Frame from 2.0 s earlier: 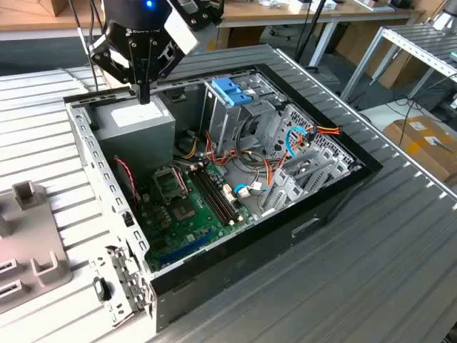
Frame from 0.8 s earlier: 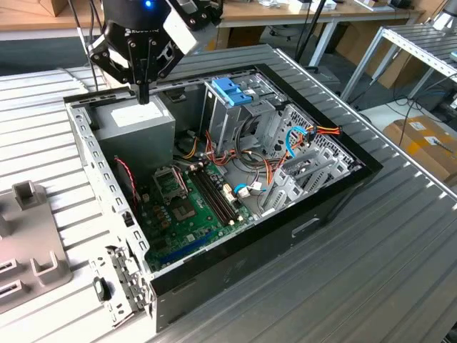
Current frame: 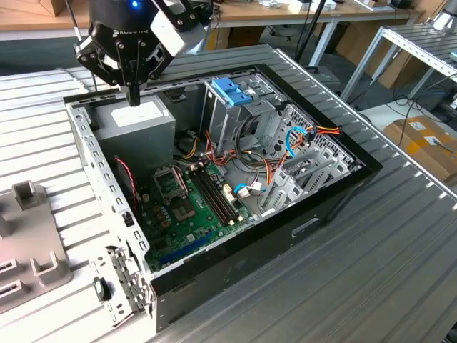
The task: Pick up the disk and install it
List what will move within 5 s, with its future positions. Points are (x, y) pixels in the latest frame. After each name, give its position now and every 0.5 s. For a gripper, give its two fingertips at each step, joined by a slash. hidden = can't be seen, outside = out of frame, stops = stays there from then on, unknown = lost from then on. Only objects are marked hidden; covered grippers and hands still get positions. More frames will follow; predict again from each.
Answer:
gripper: (138, 105)/(138, 105) (134, 106)/(134, 106) (131, 107)/(131, 107) (131, 107)/(130, 107) (129, 107)/(129, 107) (128, 107)/(127, 107) (126, 108)/(126, 108) (125, 108)/(124, 108) (125, 108)/(124, 108) (122, 109)/(122, 109) (111, 111)/(111, 111)

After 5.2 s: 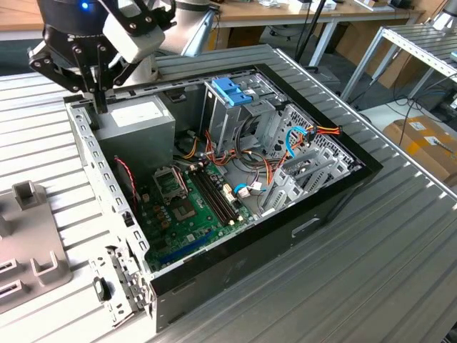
gripper: (107, 112)/(106, 112) (96, 115)/(95, 115) (86, 117)/(85, 117) (75, 120)/(74, 120) (62, 123)/(61, 123) (51, 126)/(50, 126) (40, 129)/(39, 129) (30, 131)/(30, 131) (17, 135)/(16, 135) (2, 139)/(1, 139) outside

